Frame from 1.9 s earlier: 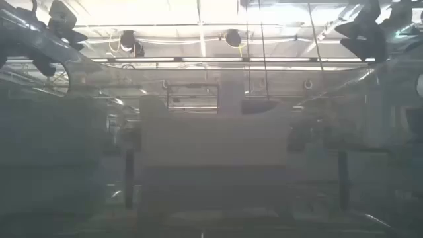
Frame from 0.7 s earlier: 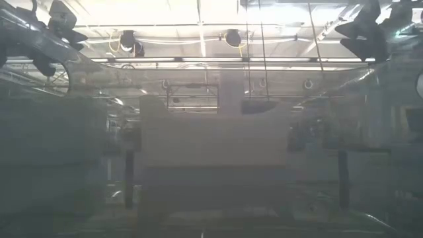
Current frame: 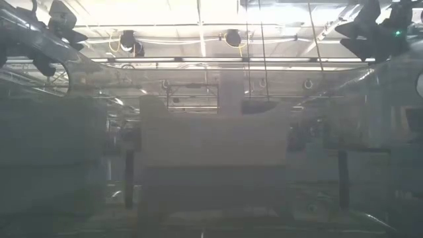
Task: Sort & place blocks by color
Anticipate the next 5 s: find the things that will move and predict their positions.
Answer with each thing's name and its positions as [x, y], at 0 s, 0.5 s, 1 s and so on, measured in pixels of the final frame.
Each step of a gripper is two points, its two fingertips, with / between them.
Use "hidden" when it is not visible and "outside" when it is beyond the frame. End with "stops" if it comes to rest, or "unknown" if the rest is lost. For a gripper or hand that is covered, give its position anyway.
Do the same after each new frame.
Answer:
robot's right gripper: [333, 36]/[338, 47] [333, 36]/[338, 47] [333, 36]/[338, 47] [331, 37]/[335, 48] [317, 80]/[324, 87] [316, 107]/[326, 113] [321, 125]/[333, 128] [323, 142]/[339, 144] [320, 152]/[335, 151] [320, 153]/[327, 152] [271, 86]/[275, 91]

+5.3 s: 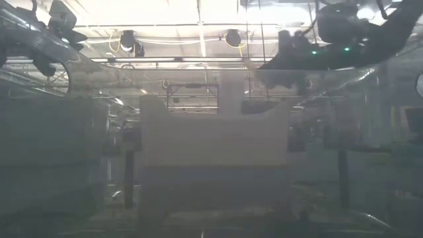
robot's left gripper: [83, 45]/[87, 37] [83, 45]/[87, 37] [83, 45]/[87, 37] [83, 45]/[87, 37] [83, 45]/[87, 37] [83, 45]/[87, 37] [83, 45]/[87, 37] [83, 45]/[87, 37] [83, 45]/[87, 37] [83, 44]/[87, 37] [100, 37]/[99, 27]
robot's right gripper: [255, 72]/[258, 77] [230, 93]/[234, 97] [225, 107]/[233, 112] [248, 107]/[260, 112] [295, 135]/[313, 136] [305, 153]/[321, 152] [296, 147]/[304, 147] [230, 64]/[234, 69] [221, 30]/[224, 36] [221, 21]/[222, 29] [228, 17]/[227, 26]

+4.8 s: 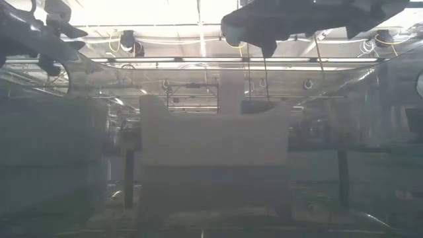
robot's left gripper: [86, 41]/[88, 32] [108, 36]/[104, 24] [113, 39]/[109, 27] [116, 45]/[113, 33] [115, 40]/[110, 28] [114, 41]/[110, 29] [116, 48]/[113, 35] [126, 72]/[126, 61] [135, 105]/[140, 98] [127, 131]/[139, 125] [128, 146]/[139, 142]
robot's right gripper: [225, 21]/[225, 30] [224, 52]/[223, 61] [226, 76]/[227, 82] [232, 89]/[232, 92] [234, 92]/[232, 94] [234, 88]/[232, 91] [242, 59]/[241, 64] [260, 41]/[258, 47] [263, 48]/[262, 52] stops

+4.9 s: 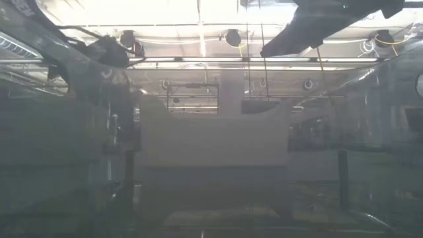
green block: hidden hidden hidden hidden hidden [161, 15] [92, 58] [50, 84] hidden hidden hidden
robot's left gripper: [129, 143]/[140, 138] [131, 149]/[141, 146] [136, 146]/[142, 144] [163, 93]/[166, 88] [167, 17]/[166, 12] [163, 7]/outside [103, 48]/[99, 34] [54, 86]/[53, 74] [31, 113]/[33, 89] [118, 40]/[110, 3] [131, 93]/[136, 79]
robot's right gripper: [264, 50]/[262, 54] [263, 50]/[262, 54] [263, 50]/[262, 54] [263, 50]/[262, 54] [262, 47]/[261, 52] [261, 45]/[263, 54] [268, 63]/[269, 70] [263, 53]/[264, 61] [262, 49]/[262, 57] stops

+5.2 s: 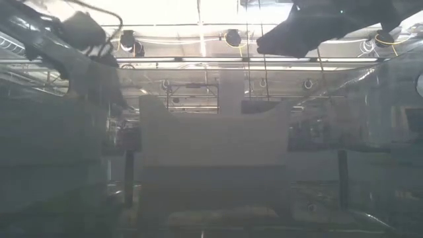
robot's left gripper: [121, 117]/[129, 109] [97, 150]/[109, 149] [96, 154]/[105, 155] [128, 129]/[133, 127] [164, 48]/[164, 41] [166, 20]/[164, 11] [169, 25]/[167, 17] [176, 15]/[171, 1] outside outside outside
robot's right gripper: [257, 43]/[259, 51] [255, 49]/[258, 56] [255, 51]/[258, 57] [254, 50]/[258, 58] [254, 49]/[258, 59] [252, 41]/[256, 52] [240, 28]/[244, 34] [215, 9]/[214, 15] outside outside outside

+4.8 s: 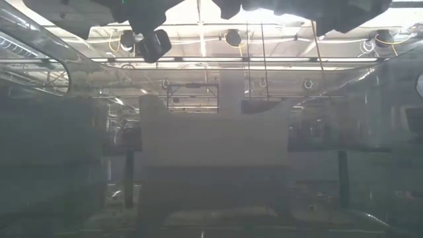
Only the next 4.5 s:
purple block: hidden hidden hidden hidden hidden [295, 162] [346, 204] [350, 204] stops
white plastic bin: [214, 159] [214, 159] [214, 159] [214, 159] [214, 159] [209, 154] [179, 155] [167, 153] [170, 156] [171, 157]
robot's left gripper: outside outside [191, 0]/outside [192, 59]/[187, 27] [185, 66]/[180, 34] [163, 109]/[160, 87] [165, 115]/[166, 98] [165, 112]/[169, 95] [163, 113]/[169, 93] [149, 111]/[158, 97]
robot's right gripper: outside outside outside outside outside outside outside outside/[233, 29] [236, 42]/[241, 66] [233, 31]/[237, 59]

